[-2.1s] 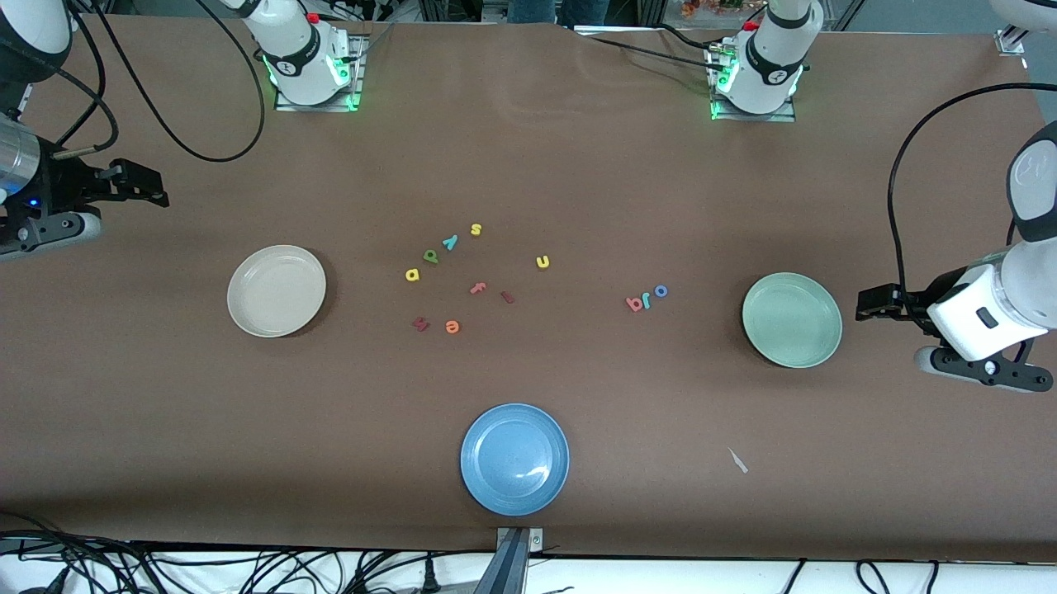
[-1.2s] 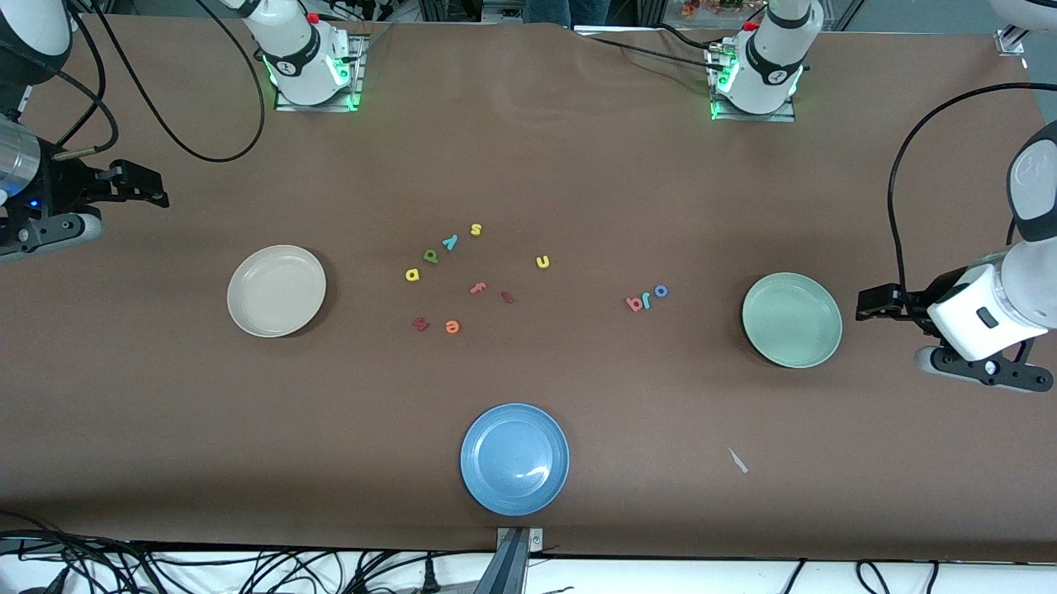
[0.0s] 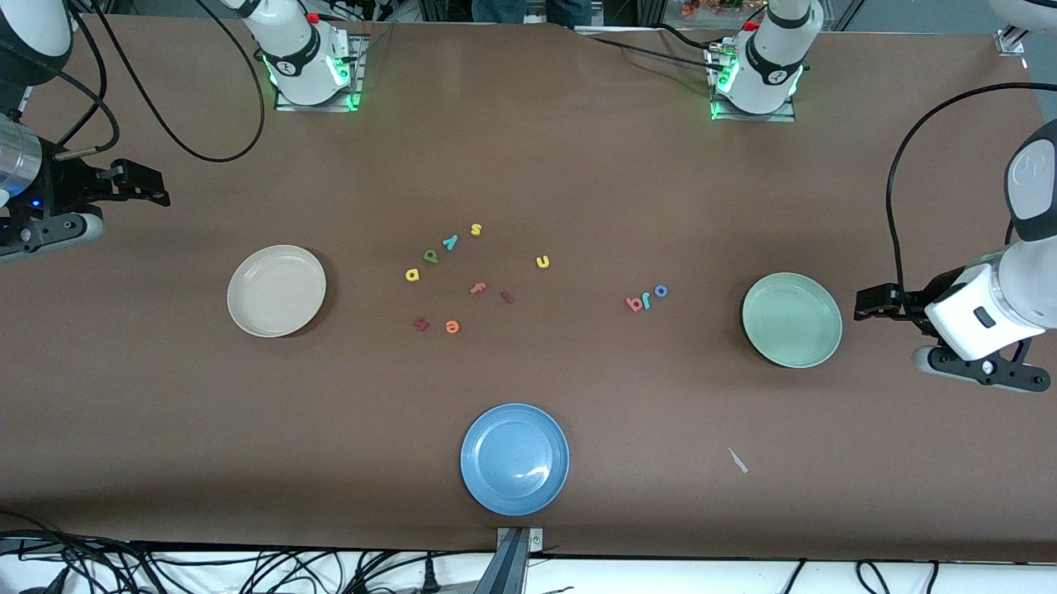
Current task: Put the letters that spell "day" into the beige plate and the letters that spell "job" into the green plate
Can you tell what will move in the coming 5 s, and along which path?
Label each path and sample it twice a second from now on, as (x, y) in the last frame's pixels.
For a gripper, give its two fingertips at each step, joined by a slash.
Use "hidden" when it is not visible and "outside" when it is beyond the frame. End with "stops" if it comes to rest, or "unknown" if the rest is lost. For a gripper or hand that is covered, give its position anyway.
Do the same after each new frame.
robot's right gripper: (105, 215)/(165, 200) (105, 215)/(166, 200) (105, 215)/(166, 200) (106, 215)/(166, 200) (106, 216)/(167, 200) (106, 216)/(167, 201) (106, 216)/(167, 201) (107, 216)/(167, 201) (107, 216)/(167, 200) (113, 216)/(173, 201) (200, 243)/(256, 230)

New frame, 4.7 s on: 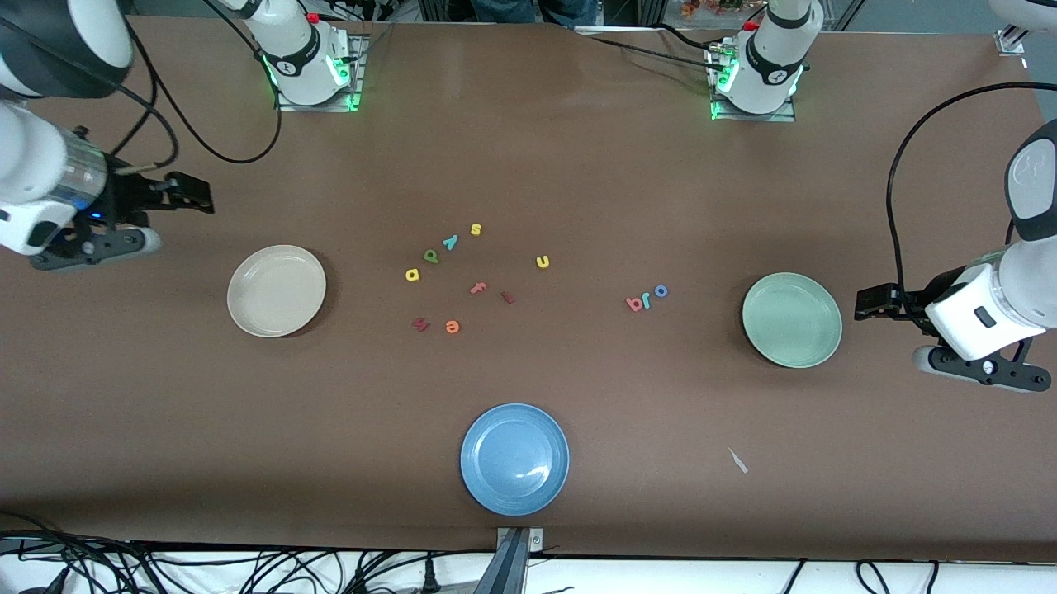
robot's left gripper: (858, 314)/(920, 327) (854, 313)/(917, 327) (795, 307)/(848, 320) (704, 324)/(752, 324) (668, 316)/(706, 305) (652, 311)/(685, 297) (652, 308)/(680, 293) (649, 306)/(676, 290) (647, 300)/(670, 287) stops
robot's right gripper: (148, 220)/(207, 207) (249, 262)/(303, 251) (303, 282)/(354, 273) (342, 289)/(390, 283) (366, 271)/(409, 264) (375, 267)/(416, 260) (382, 276)/(422, 269) (385, 278)/(422, 270) (391, 278)/(421, 272) (397, 278)/(416, 274) (402, 277)/(414, 275)

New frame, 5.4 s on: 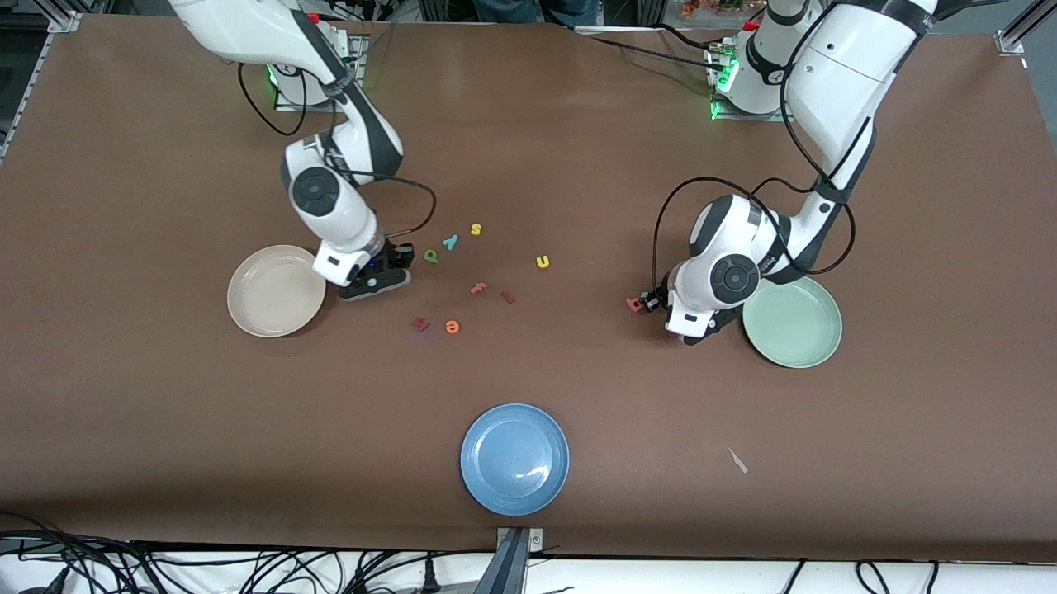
robot's left gripper: (652, 294)/(663, 287) (669, 304)/(678, 298) (741, 294)/(752, 290) (783, 308)/(803, 303) (734, 324)/(771, 309) (670, 325)/(703, 301) (628, 323)/(652, 294) (619, 319)/(635, 290) (621, 320)/(633, 294) (622, 319)/(632, 297) (625, 318)/(632, 302)
robot's right gripper: (389, 277)/(401, 274) (316, 287)/(328, 282) (275, 279)/(287, 273) (253, 277)/(266, 270) (251, 278)/(268, 269) (260, 277)/(281, 267) (349, 266)/(371, 259) (394, 260)/(416, 256) (415, 255)/(438, 253) stops

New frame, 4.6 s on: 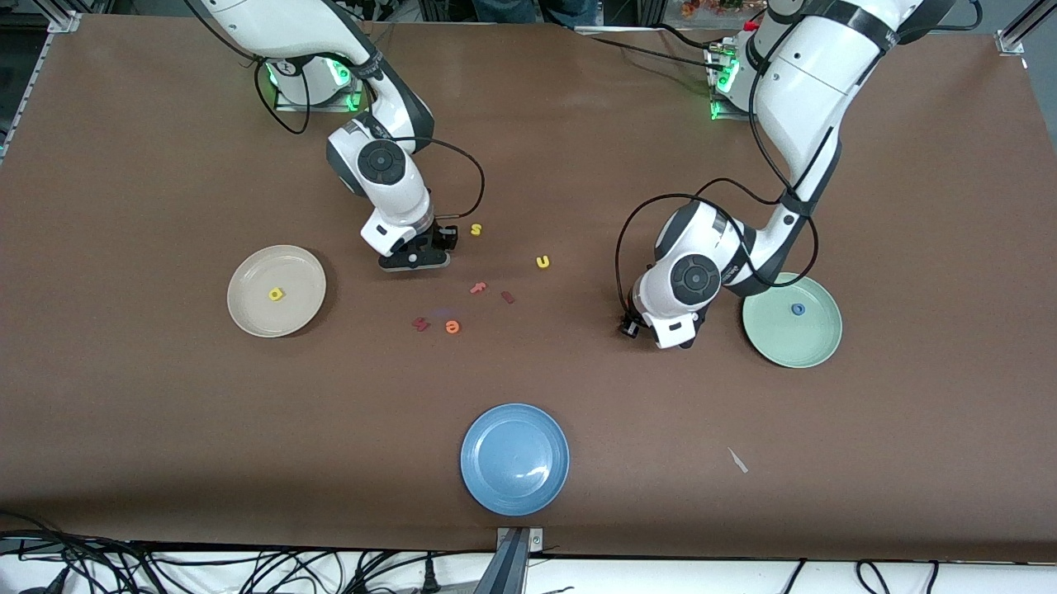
robot's left gripper: (622, 319)/(631, 298) (626, 318)/(632, 303) (636, 323)/(641, 310) (706, 340)/(713, 327) (774, 326)/(785, 316) (761, 330)/(784, 309) (684, 328)/(716, 299) (638, 316)/(668, 293) (633, 313)/(659, 293) (637, 309)/(648, 300) (645, 309)/(649, 306)
robot's right gripper: (420, 256)/(442, 254) (423, 257)/(443, 255) (426, 257)/(439, 256) (402, 266)/(416, 264) (334, 268)/(349, 264) (269, 271)/(283, 266) (257, 272)/(288, 261) (327, 259)/(358, 253) (393, 249)/(423, 249) (431, 233)/(460, 237) (433, 235)/(460, 239)

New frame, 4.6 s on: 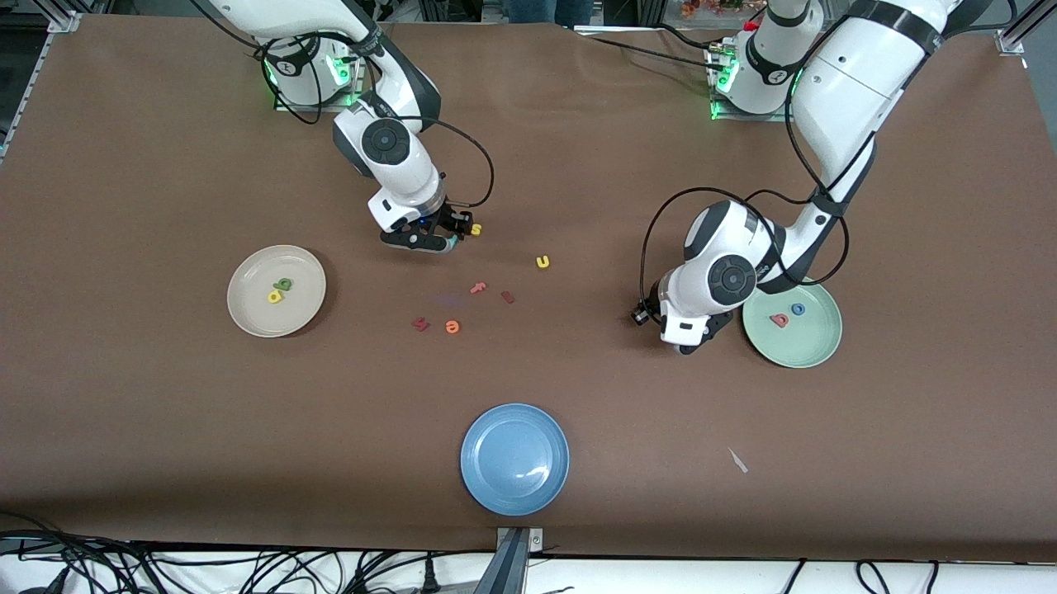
robot's left gripper: (639, 307)/(645, 302) (652, 314)/(656, 311) (743, 307)/(747, 305) (769, 296)/(774, 294) (774, 314)/(799, 303) (823, 326)/(873, 312) (854, 318)/(915, 314) (842, 319)/(902, 321) (842, 320)/(903, 322) (830, 315)/(890, 316) (810, 309)/(871, 308)
robot's right gripper: (433, 232)/(461, 236) (434, 235)/(461, 239) (438, 235)/(462, 240) (439, 237)/(461, 241) (442, 238)/(458, 241) (446, 240)/(453, 241) (442, 242)/(447, 243) (384, 251)/(390, 251) (299, 258)/(305, 257) (270, 261)/(284, 258) (255, 264)/(293, 257)

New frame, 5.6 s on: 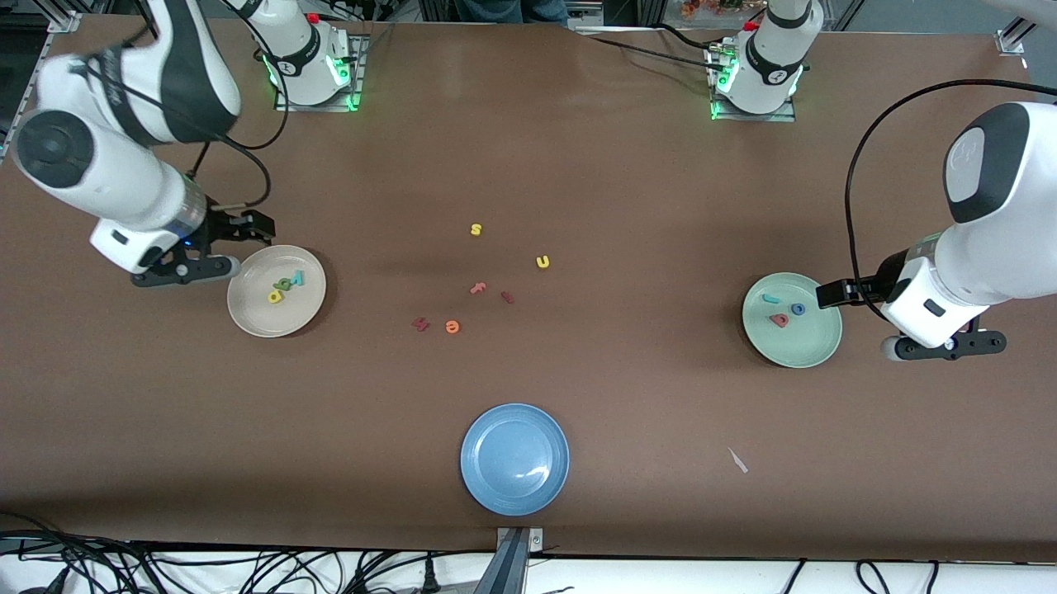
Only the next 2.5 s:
robot's right gripper: (209, 246)/(264, 239) (171, 211)/(232, 199) (115, 214)/(176, 206) stops

